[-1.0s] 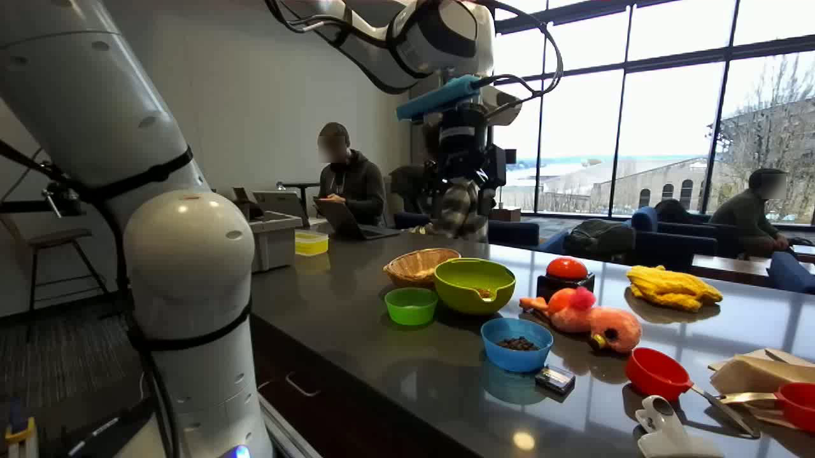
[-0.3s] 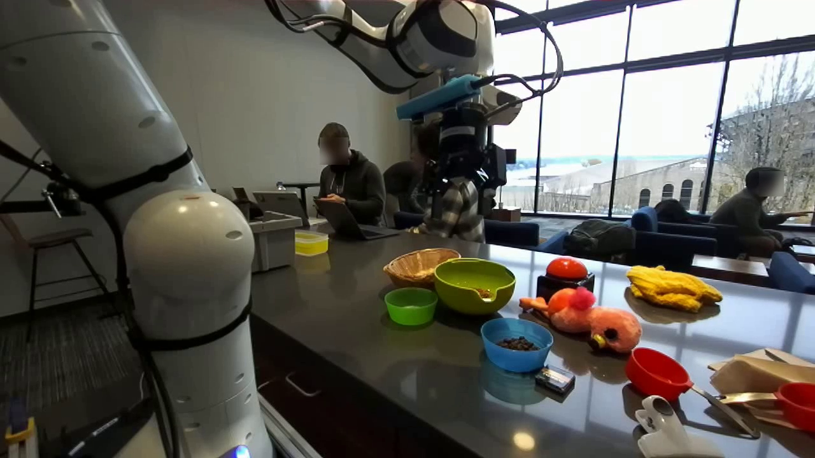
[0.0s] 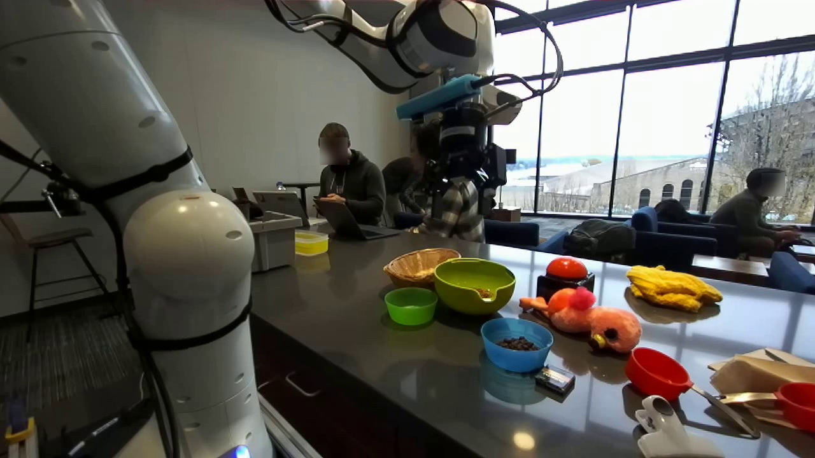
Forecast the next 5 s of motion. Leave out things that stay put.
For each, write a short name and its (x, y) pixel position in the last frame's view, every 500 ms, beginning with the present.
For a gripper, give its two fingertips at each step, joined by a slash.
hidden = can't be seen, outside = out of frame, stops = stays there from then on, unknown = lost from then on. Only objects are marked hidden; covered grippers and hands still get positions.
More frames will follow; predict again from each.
gripper: (483, 217)/(439, 220) (483, 217)/(439, 220) (482, 217)/(439, 220) (446, 219)/(408, 217) (418, 219)/(389, 208) (395, 218)/(380, 201) (364, 222)/(359, 205) (349, 229)/(349, 213) (369, 240)/(375, 222) (365, 245)/(373, 227) (365, 258)/(379, 242)

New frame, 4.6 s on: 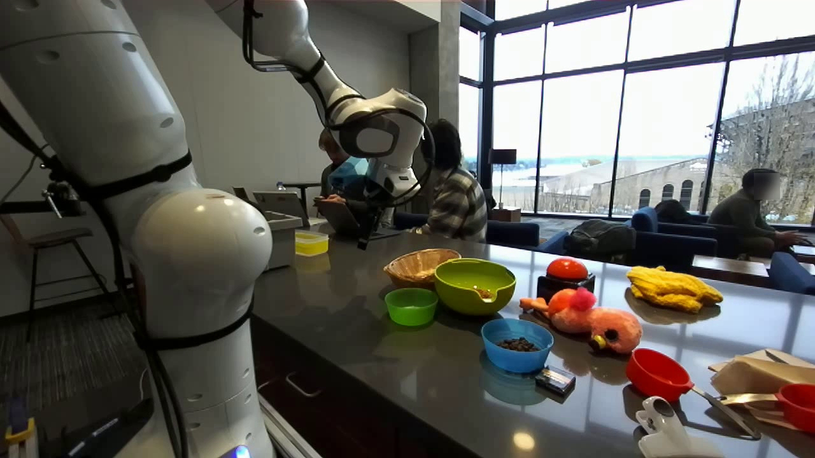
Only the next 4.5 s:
gripper: (363, 248)/(373, 231) (366, 258)/(381, 243) (364, 261)/(381, 245) (363, 274)/(383, 260) (366, 305)/(390, 294) (373, 312)/(397, 301) (382, 304)/(405, 293) (381, 301)/(406, 290) (377, 298)/(401, 285) (376, 305)/(400, 291)

